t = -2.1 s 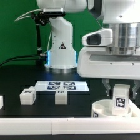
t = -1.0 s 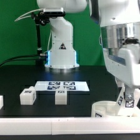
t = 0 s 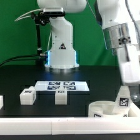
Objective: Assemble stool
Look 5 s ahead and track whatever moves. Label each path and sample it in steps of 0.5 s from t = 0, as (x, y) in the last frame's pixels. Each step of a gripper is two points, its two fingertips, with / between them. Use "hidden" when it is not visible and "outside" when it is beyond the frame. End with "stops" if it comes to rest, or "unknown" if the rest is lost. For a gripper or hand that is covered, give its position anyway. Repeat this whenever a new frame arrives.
white stool leg with tags: (124, 101) (124, 101) (125, 101) (125, 101) (125, 101) (125, 101) (124, 101) (123, 102) (122, 103) (117, 103) (103, 102)
round white stool seat: (108, 112) (108, 112) (108, 112) (108, 112) (108, 112) (108, 112) (109, 112) (110, 112) (112, 112) stops
gripper: (134, 93)/(135, 99) (130, 84)/outside (121, 83)/outside (122, 88)/outside (123, 90)/(137, 84) (124, 94)/(128, 86) (123, 100)/(124, 93) (118, 99)/(125, 96) (114, 98)/(128, 98) (110, 97)/(125, 98) (100, 95)/(112, 99)

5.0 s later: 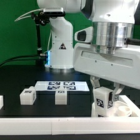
gripper: (100, 95)/(112, 99) (97, 94)/(109, 99) (93, 75)/(115, 80) (94, 77)/(115, 82) (79, 75)/(106, 77) (71, 80)/(98, 80) (56, 83)/(81, 82) (54, 85)/(77, 85) (56, 85)/(78, 85) (51, 88)/(73, 89) (56, 92)/(77, 93)

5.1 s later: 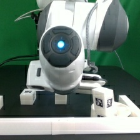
white stool leg with tags: (61, 96) (61, 96) (61, 96) (61, 96) (63, 89) (84, 80) (105, 71) (124, 71) (137, 77) (139, 79) (137, 79)
gripper: (55, 91)/(76, 93) (54, 92)/(75, 94) (51, 95)/(72, 97) (56, 96)/(67, 97) (56, 90)/(67, 91) (67, 67)/(79, 68) (90, 67)/(103, 69) (110, 62)/(125, 63) (131, 69)/outside (127, 70)/outside (127, 70)/outside

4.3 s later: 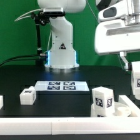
white stool leg with tags: (139, 80) (138, 79) (135, 78) (137, 79) (131, 80) (127, 83) (123, 88) (125, 91) (126, 94) (126, 95) (127, 96)
gripper: (134, 70)/outside (127, 70)/outside (127, 67)/outside (128, 70)/outside (123, 70)/(137, 69) (120, 71)/(134, 70) (116, 77)/(130, 77) (117, 81)/(131, 81) (119, 84)/(133, 84) (117, 85)/(134, 85) (113, 85)/(138, 85)

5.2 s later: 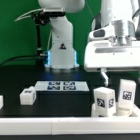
white stool leg with tags: (105, 102) (105, 102) (105, 102) (105, 102) (105, 102) (104, 102) (100, 102) (100, 102) (101, 102) (102, 101) (104, 102)
round white stool seat: (112, 112) (112, 112) (112, 112) (112, 112) (112, 112) (110, 112) (107, 112) (107, 112) (110, 112) (112, 112) (112, 112)
white stool leg with tags: (127, 96) (127, 96) (127, 96) (127, 96) (127, 96) (125, 95) (121, 96) (123, 97) (125, 97) (127, 98) (129, 98)
gripper: (112, 85)/(138, 85) (112, 80)/(138, 80) (111, 80)/(137, 79) (111, 78)/(138, 78) (114, 87)/outside (118, 88)/(134, 89) (118, 88)/(130, 91) (124, 89)/(129, 92) (128, 90)/(128, 93) (132, 90)/(128, 94) (134, 91)/(130, 94)

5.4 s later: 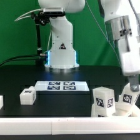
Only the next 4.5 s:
white stool leg with tags: (104, 102) (104, 102) (104, 102) (104, 102) (104, 102) (104, 102) (104, 102) (101, 102) (99, 102) (101, 102)
round white stool seat: (112, 112) (112, 112) (112, 112) (112, 112) (112, 112) (112, 112) (111, 112) (110, 112) (108, 112) (109, 112)
white stool leg with tags: (129, 98) (129, 98) (129, 98) (129, 98) (129, 98) (129, 98) (129, 98) (127, 98) (126, 99) (126, 99)
gripper: (134, 85)/(135, 90) (131, 79)/outside (119, 82)/outside (114, 84)/outside (111, 83)/(134, 80) (108, 84)/(126, 80) (117, 82)/(133, 80) (121, 90)/(136, 88) (123, 91)/(132, 89) (121, 90)/(134, 90)

